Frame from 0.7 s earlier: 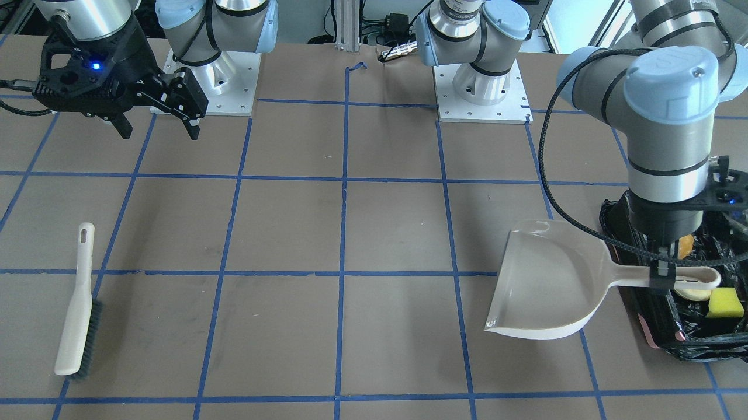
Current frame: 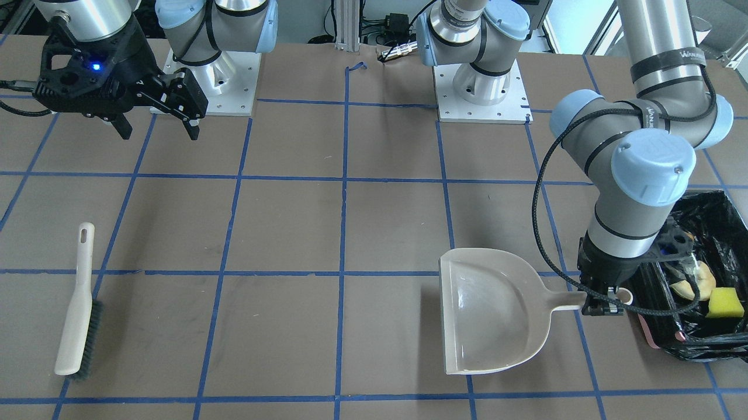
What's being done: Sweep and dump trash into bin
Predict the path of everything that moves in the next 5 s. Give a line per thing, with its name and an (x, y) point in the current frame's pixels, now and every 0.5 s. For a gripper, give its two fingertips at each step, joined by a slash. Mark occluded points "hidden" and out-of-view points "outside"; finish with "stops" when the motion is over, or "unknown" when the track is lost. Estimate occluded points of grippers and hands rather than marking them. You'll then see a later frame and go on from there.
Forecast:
white plastic dustpan: (505, 309) (496, 328) (490, 335) stops
robot's left gripper: (583, 297)/(588, 313) (571, 316)/(576, 333) (564, 320)/(569, 336) (558, 319)/(562, 335) (554, 320)/(559, 336) (555, 320)/(559, 336) (554, 317)/(560, 338) (554, 309)/(564, 344) (565, 302)/(567, 337) (580, 265)/(556, 293) (575, 235)/(530, 251)

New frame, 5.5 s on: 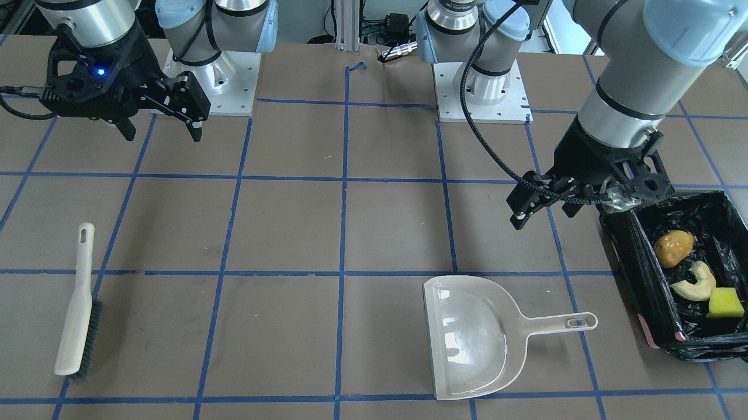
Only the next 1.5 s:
robot's left gripper: (557, 196)/(508, 203) (554, 165)/(503, 167) (555, 151)/(500, 149) (543, 157)/(488, 155)

